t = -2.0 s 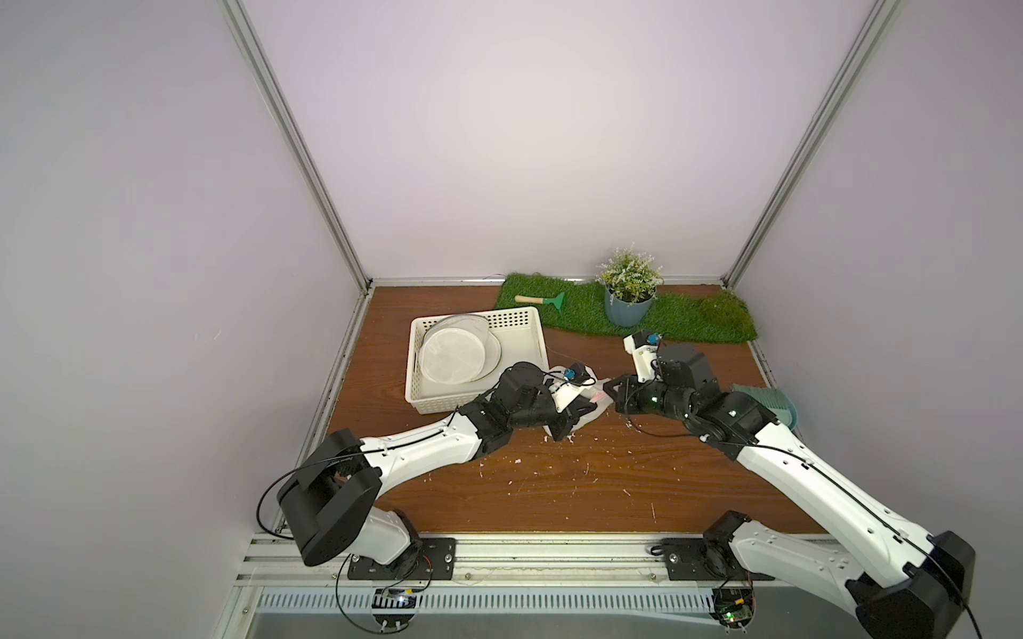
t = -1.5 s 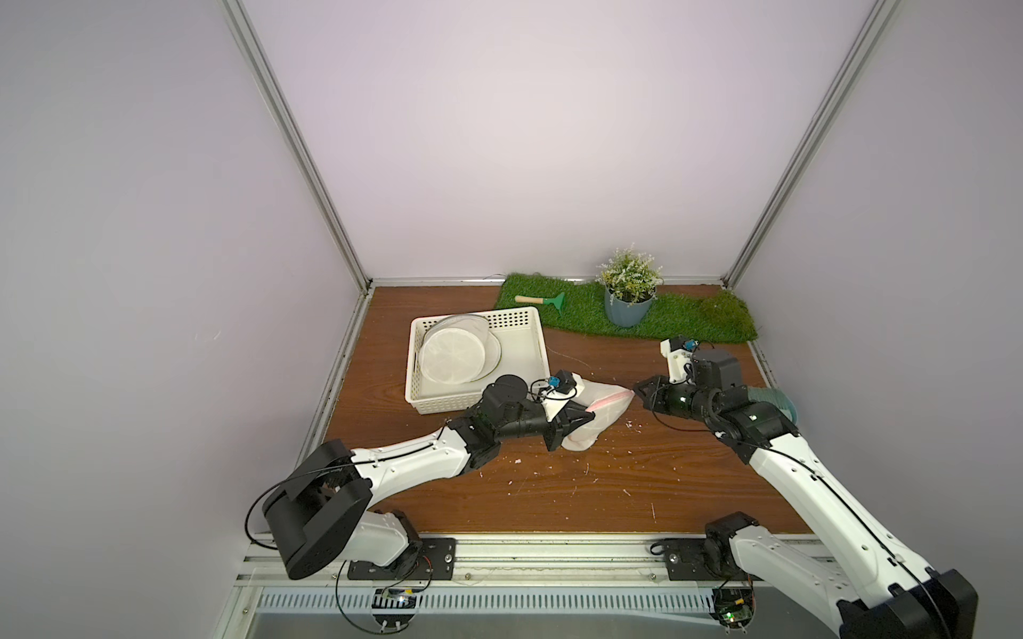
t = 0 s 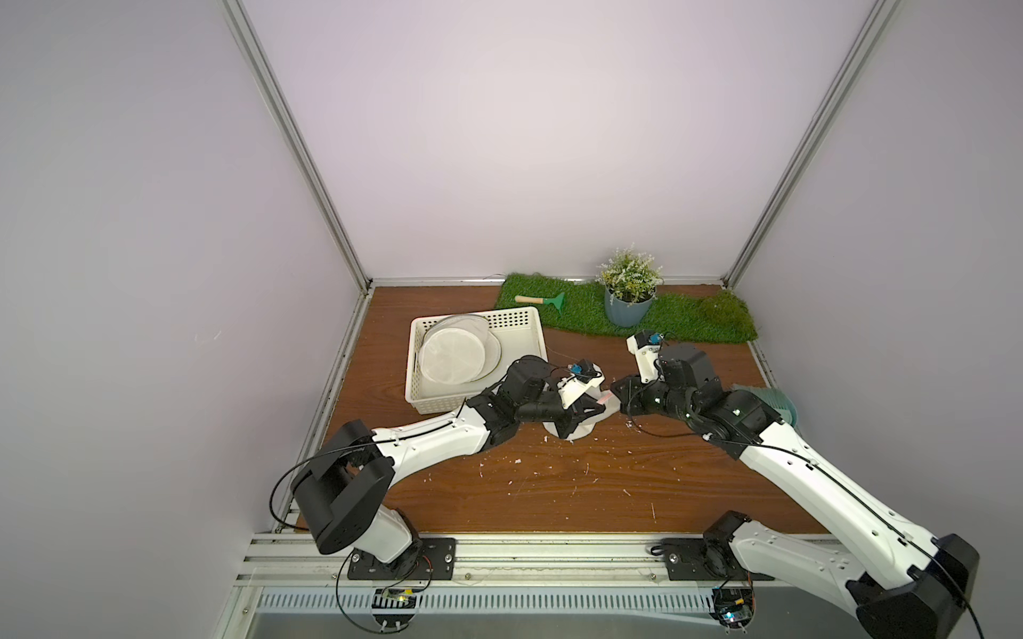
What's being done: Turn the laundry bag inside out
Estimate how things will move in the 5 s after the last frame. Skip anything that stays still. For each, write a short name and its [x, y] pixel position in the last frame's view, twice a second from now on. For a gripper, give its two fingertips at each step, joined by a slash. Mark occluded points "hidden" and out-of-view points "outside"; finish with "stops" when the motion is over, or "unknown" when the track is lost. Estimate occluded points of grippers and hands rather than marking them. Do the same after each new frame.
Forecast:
mesh laundry bag with pink trim: [585, 412] [601, 417] [617, 433] stops
mesh laundry bag with grey trim: [459, 350] [459, 350] [459, 350] [459, 350] [459, 350] [459, 350] [460, 349] [462, 347] [473, 343] [490, 319] [501, 299]
robot's left gripper: [604, 409]/[604, 410] [609, 408]/[610, 409] [618, 409]/[625, 419] [579, 402]/[594, 412] [524, 373]/[546, 379] [430, 339]/[462, 335] [461, 349]/[494, 344] [459, 338]/[479, 333] [459, 327]/[460, 327] [467, 302]/[468, 302] [476, 291]/[477, 291]
robot's right gripper: [612, 385]/[613, 385] [625, 381]/[625, 381] [635, 388]/[636, 388] [595, 398]/[596, 398] [591, 383]/[617, 381] [577, 355]/[599, 353] [556, 364]/[577, 360] [559, 368]/[580, 365] [561, 367]/[582, 363] [576, 354]/[598, 351] [597, 343]/[619, 342]

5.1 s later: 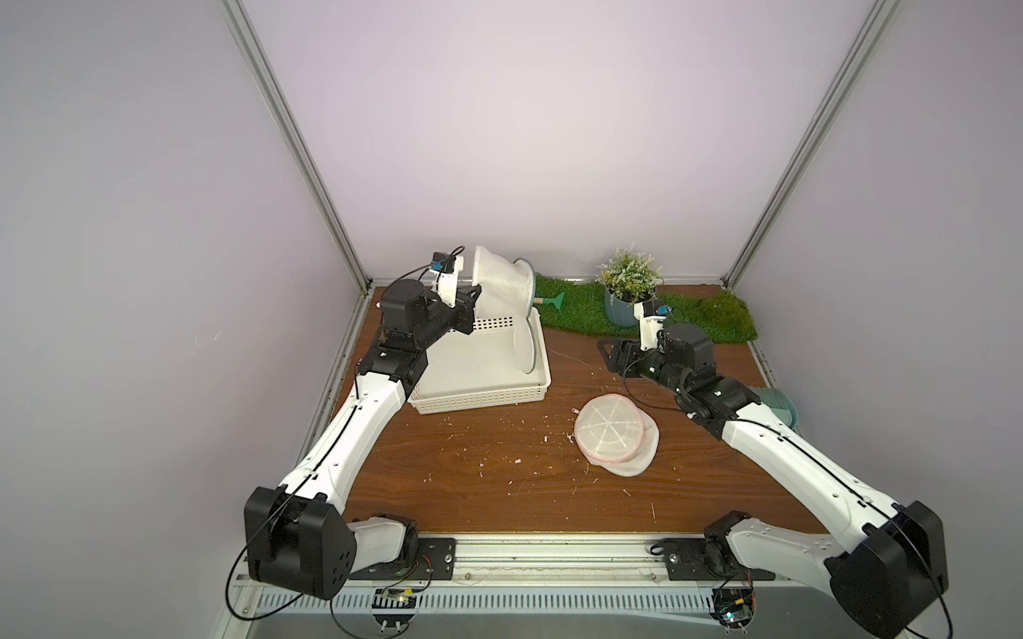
mesh laundry bag with grey trim: [502, 296] [536, 308] [577, 331] [582, 350] [582, 372] [578, 396] [580, 412] [575, 413] [575, 386] [571, 381] [565, 383]
robot's left gripper: [477, 287]/[478, 288] [495, 251]/[496, 252] [546, 308]/[546, 309] [552, 326]/[552, 327] [556, 341]/[556, 341] [554, 362]/[554, 363] [565, 378]/[565, 379] [562, 375]/[562, 381] [541, 314]/[551, 353] [553, 345]/[571, 386] [570, 346]/[577, 359]
robot's right gripper: [598, 343]/[619, 342] [621, 315]/[644, 313] [635, 349]/[664, 332] [610, 346]/[632, 318] [595, 334]/[611, 302] [586, 365]/[590, 335] [586, 375]/[588, 347] [587, 374]/[587, 372] [592, 368]/[592, 367] [593, 345]/[593, 345] [588, 345]/[589, 344]

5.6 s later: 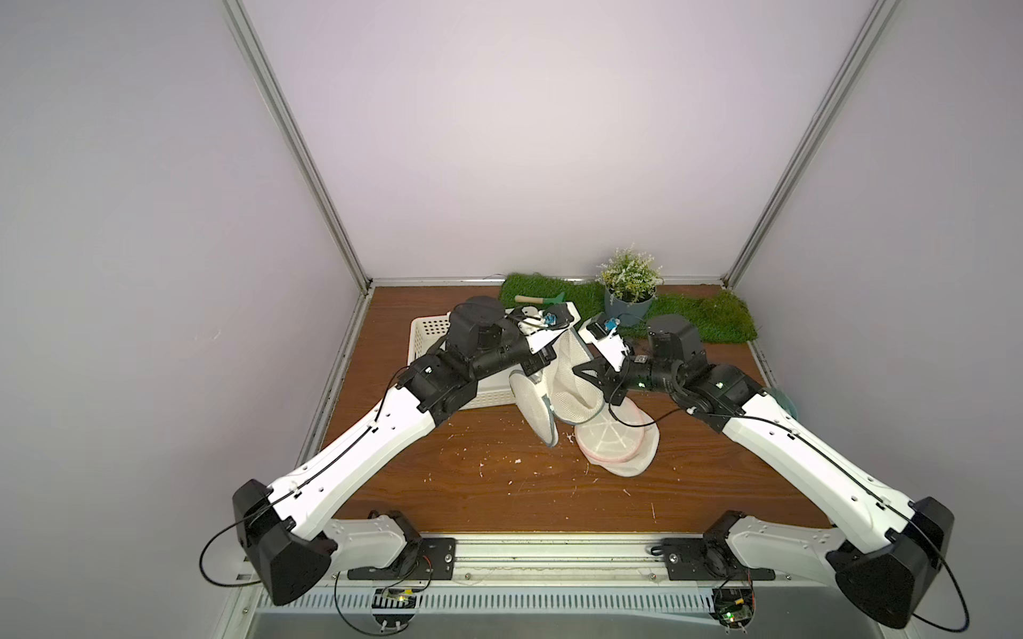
mesh laundry bag with grey trim: [558, 385] [571, 400] [578, 417] [577, 428] [574, 422] [575, 394] [572, 393] [571, 400] [567, 401] stops
robot's left gripper: [566, 323]/[568, 326] [561, 327]/[572, 347] [540, 349]/[553, 371] [537, 364]/[547, 391] [526, 355]/[539, 383] [506, 342]/[524, 366] [535, 345]/[544, 370] [560, 362]/[561, 385] [563, 373]/[563, 386] [562, 384]/[562, 385] [559, 384]/[559, 385]
robot's right gripper: [575, 368]/[576, 367] [580, 390]/[580, 389] [589, 397]/[590, 396] [591, 401]/[592, 400] [589, 398]/[590, 396] [596, 382]/[597, 381] [592, 382]/[593, 381] [581, 387]/[582, 385] [577, 389]/[578, 388] [579, 392]/[588, 368] [595, 392]/[612, 369]

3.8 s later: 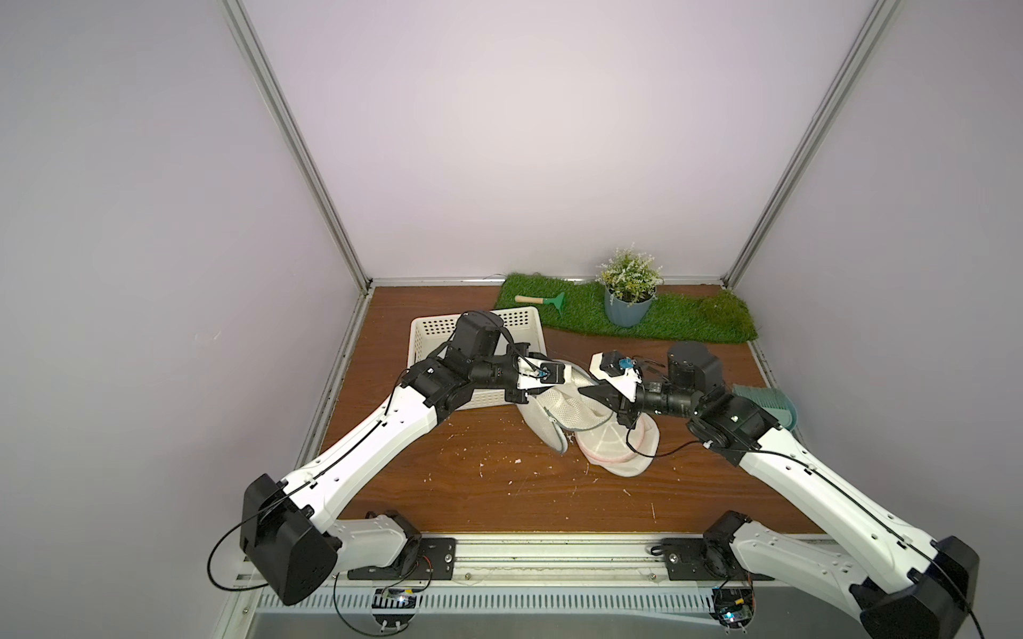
mesh laundry bag with grey trim: [567, 401] [565, 402] [563, 403] [563, 401] [563, 394] [574, 378] [583, 371] [584, 359] [582, 351] [569, 355] [571, 349]
robot's left gripper: [563, 368]/[563, 382] [562, 383]/[562, 385] [559, 383]/[559, 385] [559, 384]/[559, 385] [557, 381]/[557, 382] [556, 372]/[556, 373] [558, 351]/[558, 352] [558, 344]/[558, 345] [557, 344]/[558, 345] [562, 360]/[563, 361] [547, 330]/[547, 331]
robot's right gripper: [579, 388]/[579, 386] [577, 390]/[579, 384] [597, 394]/[614, 366] [593, 386]/[602, 375] [606, 357]/[606, 357] [602, 353]/[603, 353] [629, 336]/[649, 330] [617, 337]/[628, 333] [621, 314]/[621, 314] [588, 321]/[592, 320] [602, 335]/[615, 332]

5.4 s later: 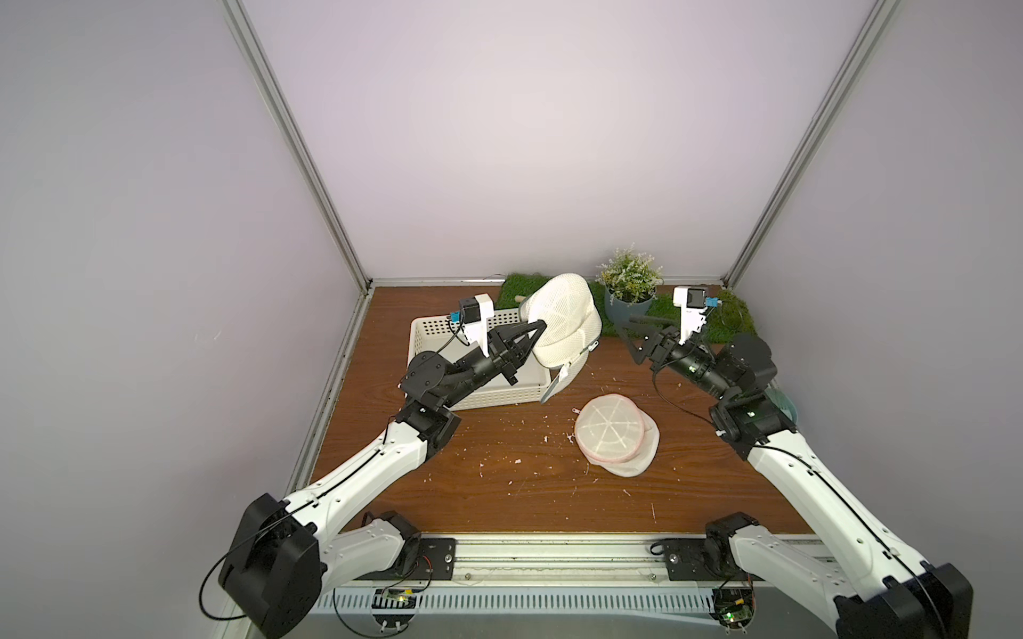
mesh laundry bag with grey trim: [561, 327] [567, 326] [562, 325] [560, 305] [554, 323] [549, 344] [549, 351] [548, 361] stops
robot's left gripper: [543, 322]/[543, 323] [542, 317]/[542, 318] [538, 301]/[538, 301] [534, 292]/[534, 292] [527, 302]/[527, 302] [531, 318]/[531, 317] [534, 322]/[534, 322] [534, 329]/[534, 329] stops
robot's right gripper: [616, 324]/[629, 317] [600, 325]/[602, 324] [593, 342]/[593, 342] [598, 321]/[605, 317] [606, 359]/[624, 342] [582, 375]/[599, 352] [580, 357]/[595, 336] [576, 364]/[587, 346] [570, 361]/[574, 353] [575, 380]/[586, 359] [570, 357]/[574, 352]

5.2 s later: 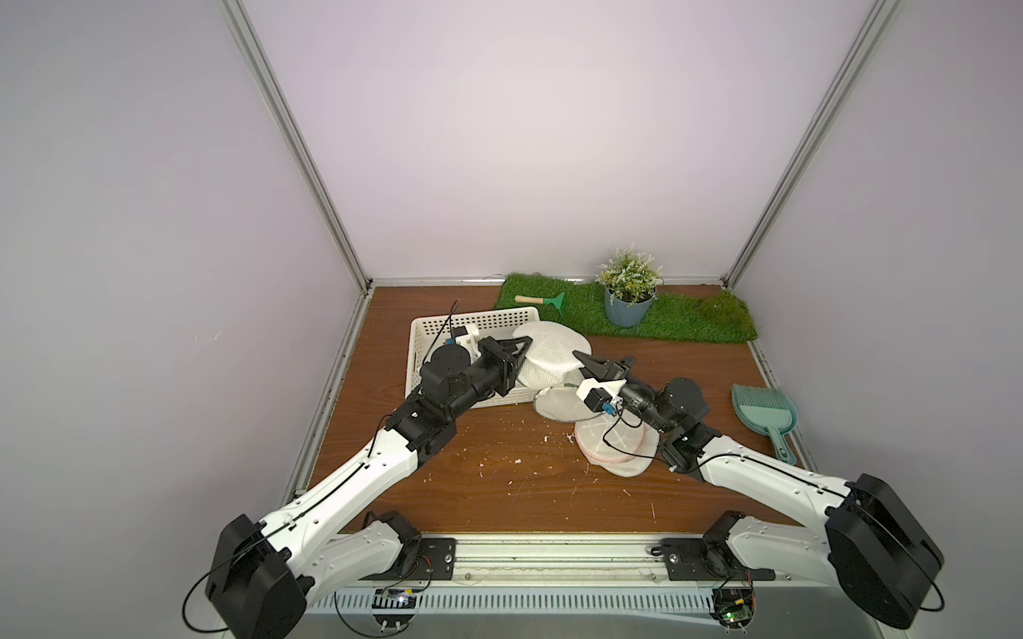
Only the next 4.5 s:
mesh laundry bag with grey trim: [553, 366] [556, 411] [553, 398] [545, 406] [537, 400] [538, 396] [536, 392] [539, 393] [531, 406] [527, 412]
robot's left gripper: [530, 343]/[531, 340] [451, 340]/[470, 330] [484, 399]/[506, 414] [519, 403]/[534, 426] [531, 397]/[542, 419] [537, 401]/[545, 417] [546, 402]/[548, 404] [542, 395]/[543, 396] [539, 400]/[540, 401] [540, 415]/[541, 416]
robot's right gripper: [572, 356]/[572, 355] [578, 376]/[579, 374] [581, 365]/[582, 363] [572, 373]/[573, 372] [558, 369]/[559, 368] [553, 365]/[554, 363] [549, 362]/[550, 361] [560, 369]/[578, 356] [558, 384]/[570, 379] [549, 406]/[556, 406]

